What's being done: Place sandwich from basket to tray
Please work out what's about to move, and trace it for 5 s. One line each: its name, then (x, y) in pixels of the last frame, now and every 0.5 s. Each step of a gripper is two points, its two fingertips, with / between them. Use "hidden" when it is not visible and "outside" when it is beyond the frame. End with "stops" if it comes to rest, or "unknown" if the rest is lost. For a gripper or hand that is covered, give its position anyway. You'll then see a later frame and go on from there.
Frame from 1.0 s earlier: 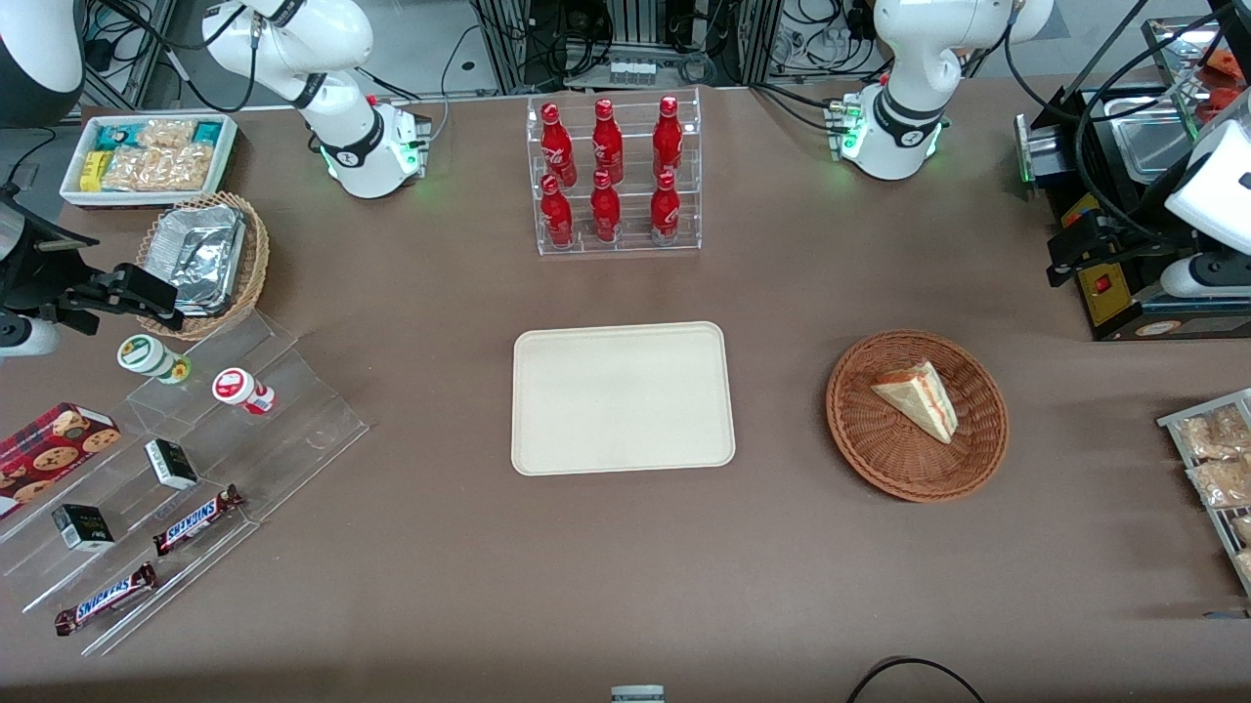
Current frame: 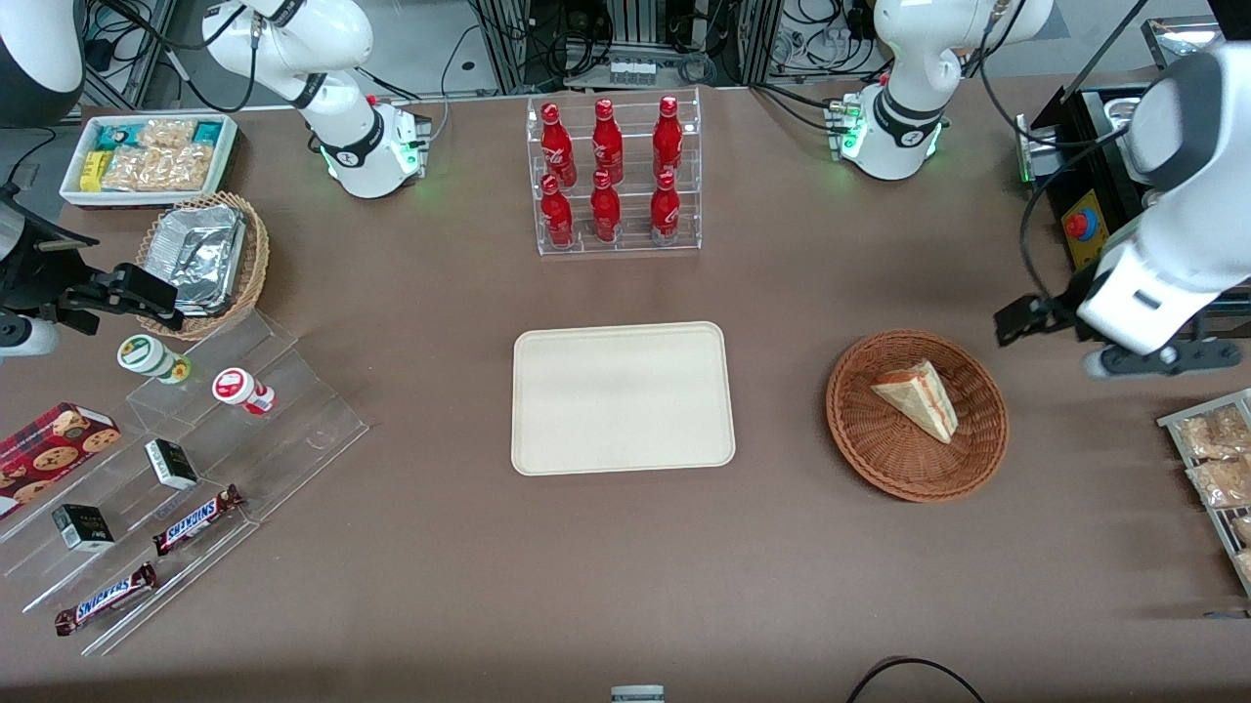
triangular sandwich: (919, 398) (919, 398) (919, 398) (919, 398) (925, 400) (934, 405) (833, 419) (728, 424) (640, 411) (619, 399) (617, 397)
gripper: (1002, 340)/(1074, 334) (941, 395)/(992, 370) (911, 395)/(953, 365) (903, 394)/(942, 364) (907, 398)/(926, 381) (928, 395)/(940, 384) (859, 397)/(870, 391) (712, 386)/(723, 383) (630, 381)/(641, 380) (616, 381)/(626, 381) (606, 376)/(629, 377)

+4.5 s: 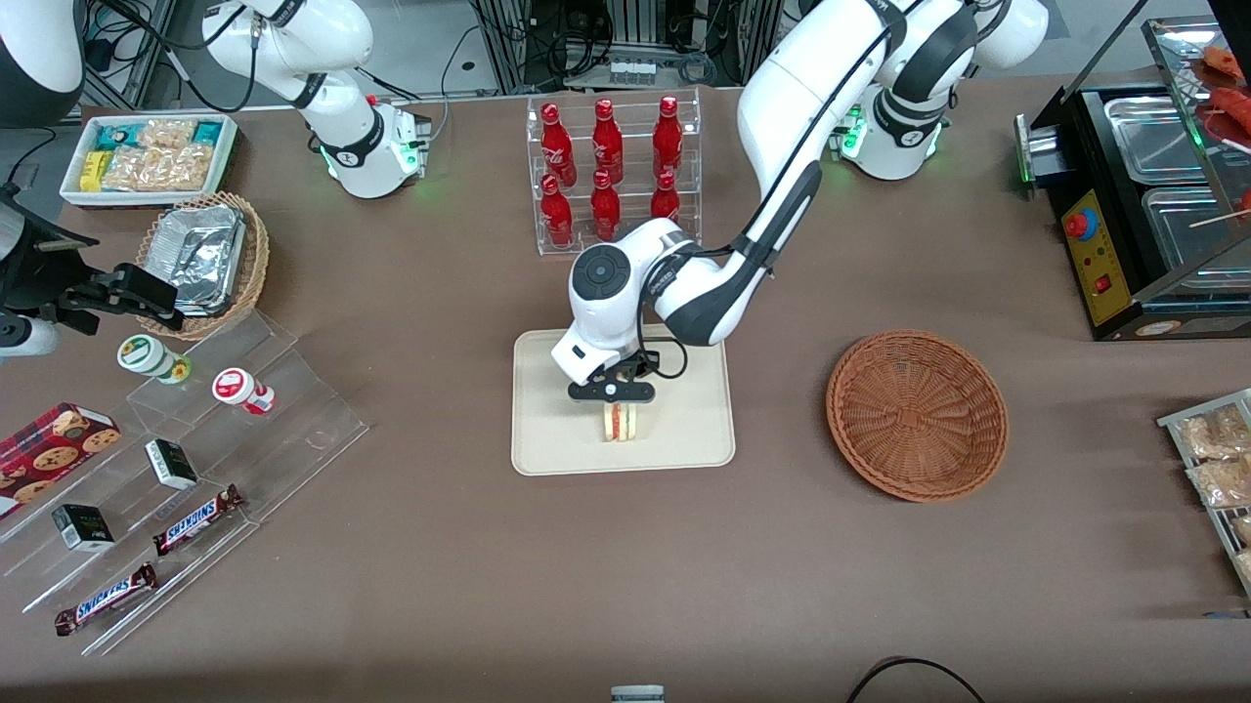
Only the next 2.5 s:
gripper: (615, 381)/(626, 381) (605, 376)/(630, 376) (581, 382)/(635, 382) (663, 397)/(728, 384) (807, 362)/(877, 348) (934, 321)/(1010, 313)

